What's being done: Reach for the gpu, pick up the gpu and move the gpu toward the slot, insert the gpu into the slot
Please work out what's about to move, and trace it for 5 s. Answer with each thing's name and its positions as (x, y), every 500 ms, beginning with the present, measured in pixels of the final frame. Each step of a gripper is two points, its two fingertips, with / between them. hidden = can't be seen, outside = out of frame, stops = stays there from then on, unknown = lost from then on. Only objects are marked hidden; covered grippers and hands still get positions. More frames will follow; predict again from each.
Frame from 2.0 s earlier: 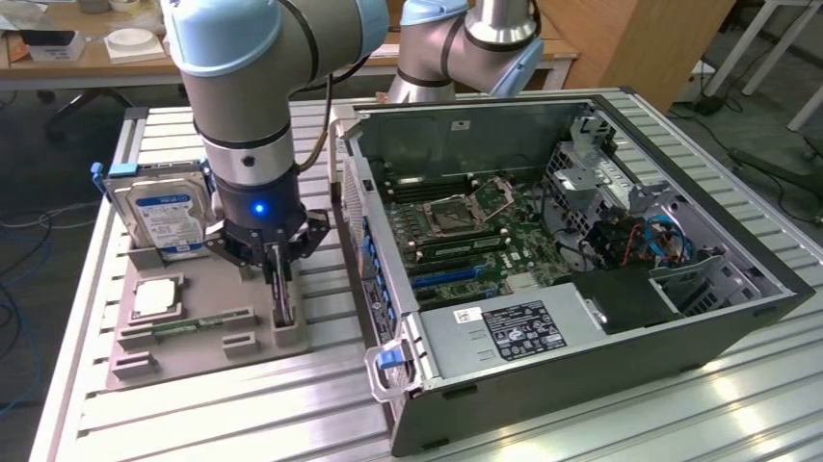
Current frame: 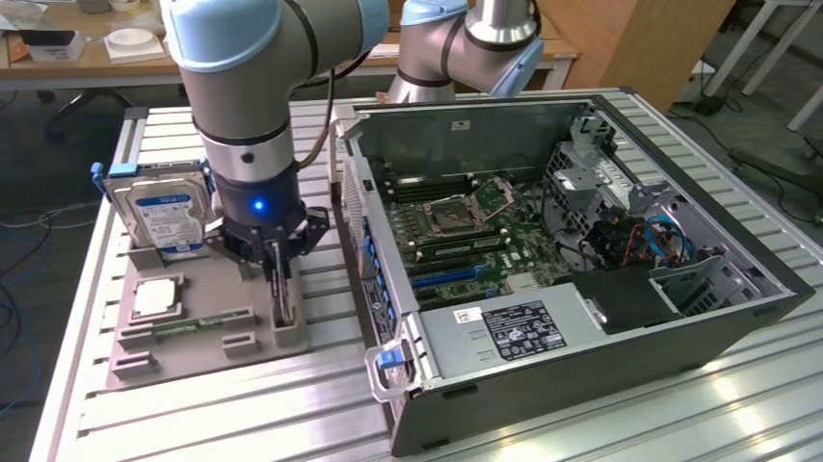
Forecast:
graphics card: (279, 278) (278, 273) (276, 268) (275, 262) (273, 256) (272, 250) (271, 245) (270, 240) (268, 234) (267, 228) (266, 223)
gripper: (286, 275)/(272, 277) (285, 270)/(270, 272) (284, 264)/(269, 266) (282, 257)/(268, 259) (281, 251)/(266, 253) (280, 245)/(265, 247) (279, 239)/(263, 241) (278, 235)/(262, 237) (277, 229)/(261, 231) (276, 222)/(260, 224) (275, 217)/(259, 219)

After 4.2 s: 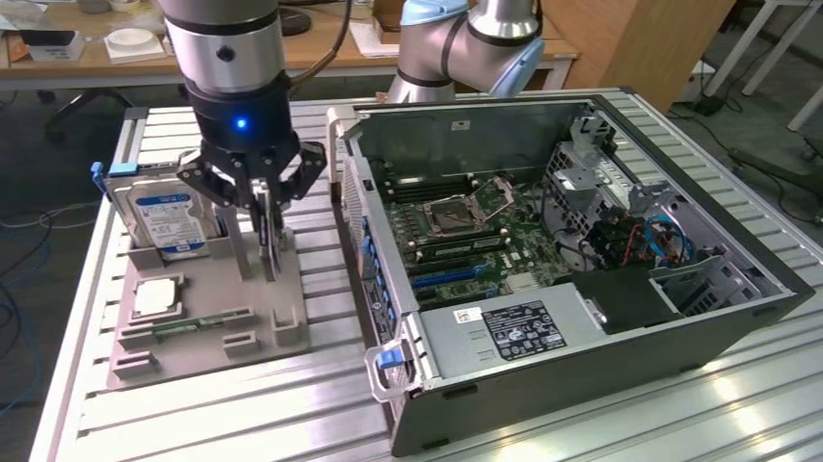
graphics card: (267, 231) (267, 226) (266, 221) (265, 216) (264, 210) (263, 203) (262, 197) (260, 190) (259, 183) (259, 177) (259, 173)
gripper: (277, 226)/(261, 228) (276, 220)/(259, 222) (275, 216)/(258, 218) (274, 212)/(258, 214) (273, 207)/(256, 208) (272, 199)/(255, 201) (271, 192)/(253, 193) (269, 184)/(251, 185) (268, 177)/(250, 178) stops

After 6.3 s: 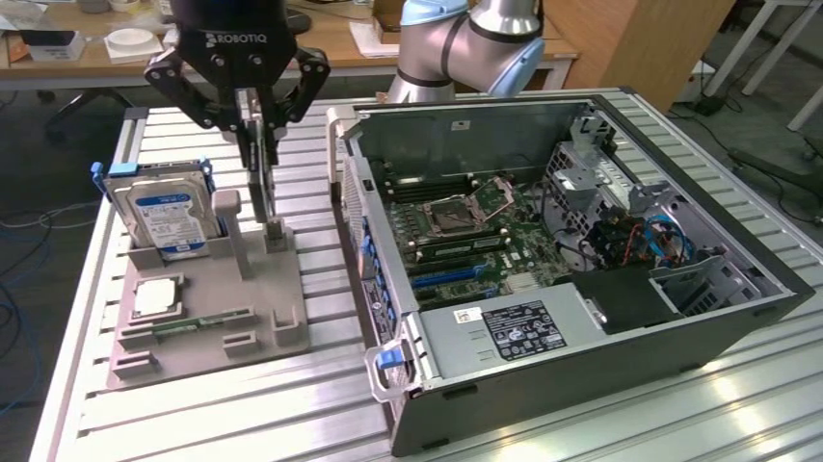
graphics card: (259, 163) (272, 162) (285, 160) (306, 160) (323, 159) (336, 158) (348, 157) (361, 156) (374, 155) (387, 154) (401, 153)
gripper: (269, 163)/(250, 165) (283, 162)/(264, 163) (293, 161)/(274, 162) (311, 160)/(293, 162) (329, 159)/(311, 160) (343, 157)/(325, 159) (355, 156)/(337, 158) (366, 156)/(349, 157) (375, 156)/(358, 157) (385, 156)/(368, 157) (402, 154)/(385, 156)

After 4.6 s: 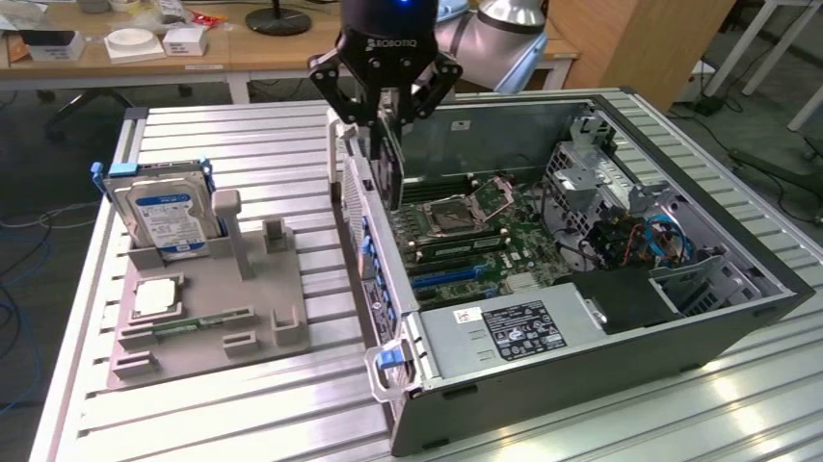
graphics card: (390, 154) (404, 153) (418, 152) (430, 151) (438, 151) (446, 150) (454, 150) (464, 149) (473, 149) (479, 148) (485, 147)
gripper: (388, 155)/(372, 157) (405, 154)/(389, 156) (418, 153)/(402, 154) (428, 152)/(412, 154) (435, 152)/(419, 153) (442, 152)/(427, 153) (449, 151)/(434, 153) (459, 151)/(444, 152) (468, 150)/(453, 151) (475, 149)/(460, 150) (481, 148)/(467, 149)

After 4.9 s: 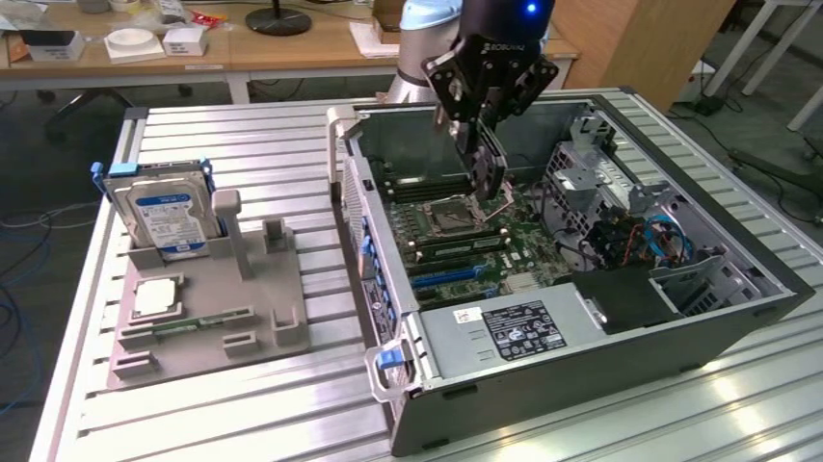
graphics card: (484, 148) (492, 147) (499, 146) (506, 146) stops
gripper: (480, 148)/(466, 150) (488, 147)/(474, 148) (496, 146)/(482, 147) (503, 146)/(489, 148) (508, 147)/(494, 149) stops

